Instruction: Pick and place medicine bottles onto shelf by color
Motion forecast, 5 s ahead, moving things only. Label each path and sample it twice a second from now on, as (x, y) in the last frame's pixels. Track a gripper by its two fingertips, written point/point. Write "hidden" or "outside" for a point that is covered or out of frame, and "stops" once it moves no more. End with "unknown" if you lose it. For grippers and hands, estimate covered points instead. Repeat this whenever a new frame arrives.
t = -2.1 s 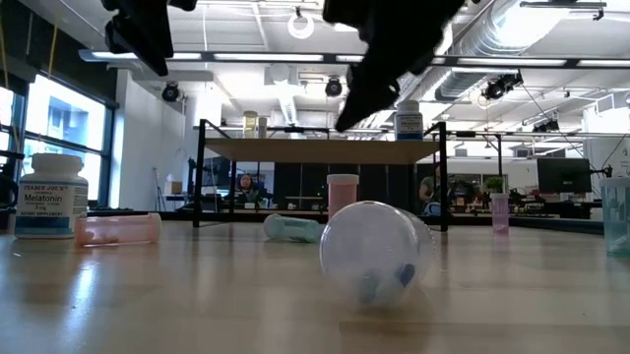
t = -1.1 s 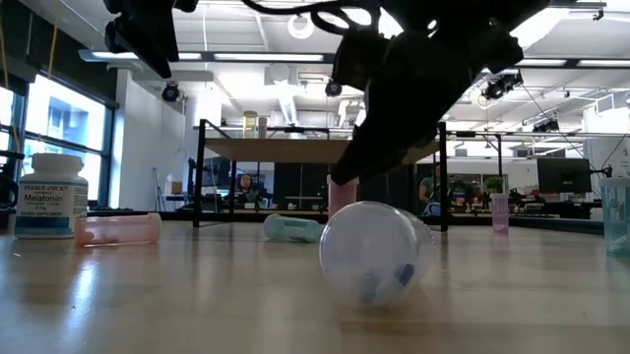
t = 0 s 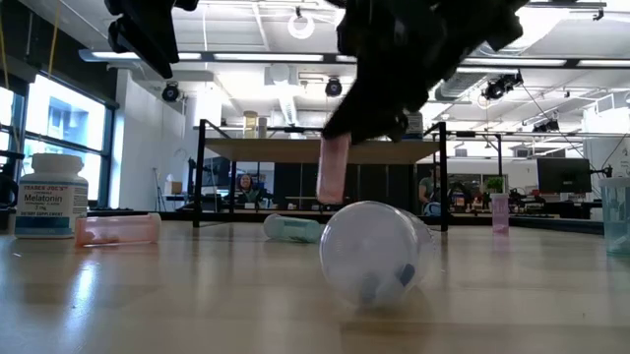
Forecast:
pink pill bottle with white cap: (334, 166) (344, 127) (353, 88) (366, 107) (377, 133) (379, 136) stops
robot's left gripper: (169, 77)/(174, 65) (172, 78)/(178, 67) (172, 78)/(178, 67) (172, 78)/(180, 66) (172, 78)/(181, 66) (172, 79)/(181, 67) (171, 79)/(181, 67) (171, 79)/(181, 67) (171, 79)/(180, 67) (170, 79)/(180, 67) (157, 81)/(169, 65)
robot's right gripper: (324, 137)/(326, 146) (319, 49)/(324, 58) (344, 64)/(349, 68) (368, 111)/(372, 113) (370, 126)/(374, 127) (372, 127)/(376, 129) (375, 129)/(379, 130) (375, 129)/(379, 130) (376, 130)/(383, 131) (377, 127)/(383, 128) (375, 117)/(383, 118)

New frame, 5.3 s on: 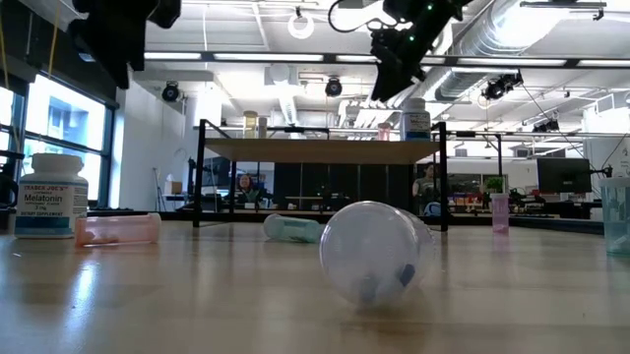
white melatonin bottle: (52, 196) (52, 196) (52, 196) (54, 194) (77, 164) (153, 91) (203, 59) (240, 59) (264, 81) (276, 102) (283, 114)
robot's left gripper: (124, 90)/(136, 74) (56, 132)/(70, 124) (44, 161)/(59, 154) (43, 169)/(51, 165) (71, 137)/(81, 130) (143, 73)/(154, 66) (191, 40)/(203, 34) (231, 43)/(243, 37) (255, 69)/(267, 62) (269, 86)/(280, 80) (277, 102)/(288, 96)

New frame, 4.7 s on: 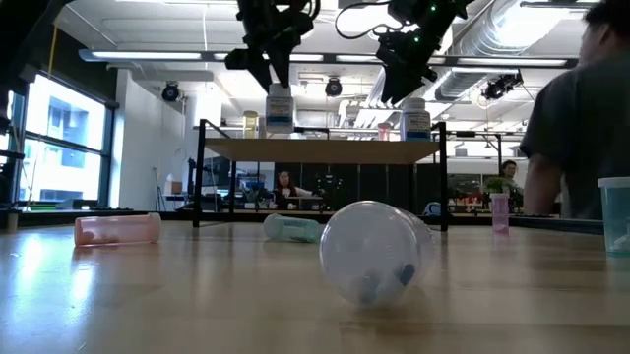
robot's left gripper: (272, 93)/(283, 88) (276, 103)/(288, 98) (274, 104)/(290, 97) (272, 90)/(287, 81) (248, 52)/(260, 41) (201, 76)/(212, 62) (156, 91)/(164, 74) (126, 90)/(131, 78) (98, 88)/(105, 75) (89, 89)/(96, 74) (89, 89)/(96, 74)
robot's right gripper: (383, 103)/(391, 105) (383, 103)/(392, 105) (384, 104)/(392, 106) (388, 100)/(397, 102) (392, 73)/(400, 80) (383, 38)/(390, 53) (375, 9)/(379, 34) (353, 57)/(355, 80) (336, 139)/(338, 150) (339, 207)/(343, 208) (338, 219)/(343, 221)

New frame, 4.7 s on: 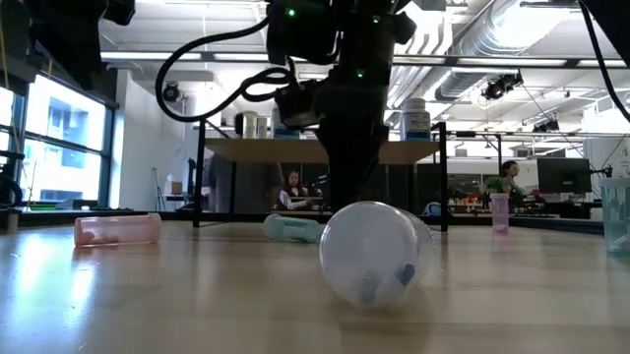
translucent green pill bottle: hidden hidden hidden hidden (347, 160) (294, 58) (271, 1) hidden hidden hidden hidden
robot's left gripper: (89, 89)/(96, 74) (89, 89)/(96, 74) (89, 89)/(96, 74) (88, 89)/(94, 73) (85, 88)/(88, 71) (140, 62)/(136, 35) (198, 21)/outside outside outside outside outside
robot's right gripper: (340, 214)/(344, 216) (340, 227)/(345, 228) (352, 238)/(356, 238) (354, 236)/(356, 236) (330, 161)/(335, 167) (273, 46)/(279, 59) outside outside outside outside outside

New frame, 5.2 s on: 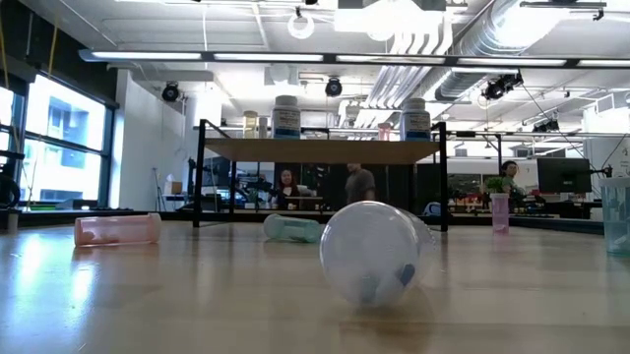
translucent green pill bottle: hidden hidden hidden (280, 18) (294, 16) (296, 11) (296, 10) (297, 11) (307, 30) (322, 60) (337, 90)
robot's left gripper: outside outside (253, 8)/(257, 1) (285, 34)/(290, 28) (298, 24)/(304, 18) (300, 17)/(306, 11) (300, 17)/(306, 11) (297, 20)/(307, 11) (289, 29)/(303, 19) (266, 15)/(281, 4) (254, 13)/(268, 3)
robot's right gripper: outside outside outside/(292, 13) outside outside/(294, 5) outside/(294, 2) outside/(294, 0) outside/(294, 1) (304, 12)/(303, 20) (324, 47)/(325, 52) (341, 73)/(343, 77)

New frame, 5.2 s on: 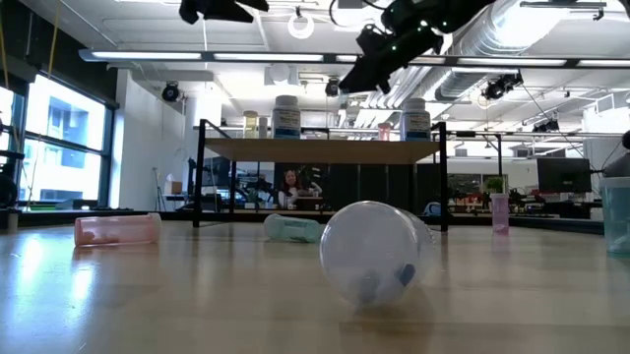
translucent green pill bottle: (344, 102) (324, 112) (312, 127) (302, 133) stops
robot's left gripper: (254, 20)/(268, 11) (254, 22)/(268, 13) (254, 24)/(268, 15) (253, 27)/(267, 18) (253, 27)/(267, 18) (253, 27)/(267, 18) (253, 28)/(267, 19) (246, 55)/(258, 44) (186, 76)/(191, 56) (42, 53)/(7, 10) outside
robot's right gripper: (338, 88)/(341, 91) (318, 100)/(321, 105) (305, 114)/(310, 117) (296, 118)/(301, 122) (295, 129)/(300, 132) (297, 131)/(302, 134) (296, 132)/(304, 136) (302, 111)/(311, 117) (312, 81)/(320, 88) (316, 66)/(324, 75) (303, 50)/(311, 63)

